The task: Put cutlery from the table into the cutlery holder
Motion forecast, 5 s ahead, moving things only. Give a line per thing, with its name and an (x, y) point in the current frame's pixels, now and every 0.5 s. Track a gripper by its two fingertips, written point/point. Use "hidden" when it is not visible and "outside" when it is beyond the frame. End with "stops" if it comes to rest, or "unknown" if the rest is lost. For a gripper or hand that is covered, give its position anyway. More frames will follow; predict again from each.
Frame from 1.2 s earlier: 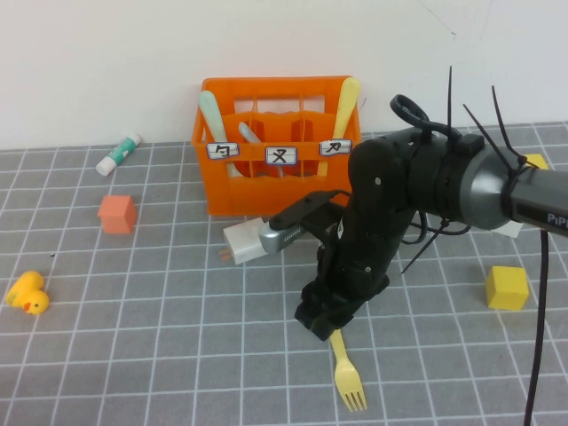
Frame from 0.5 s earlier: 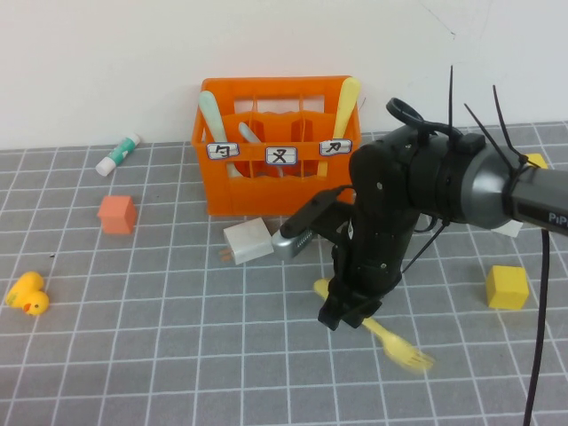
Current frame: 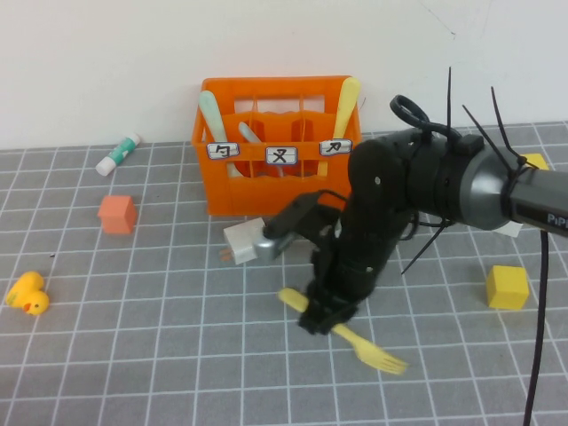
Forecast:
yellow plastic fork: (344, 332) (285, 173) (256, 76) (273, 72) (275, 74) (271, 119) (267, 154) stops
robot's right gripper: (321, 328)/(328, 318) (227, 166)/(236, 154) (254, 24)/(268, 15) (275, 50)/(289, 46) (263, 64)/(277, 59) (242, 100)/(263, 86) outside outside (534, 307)/(534, 306) outside outside

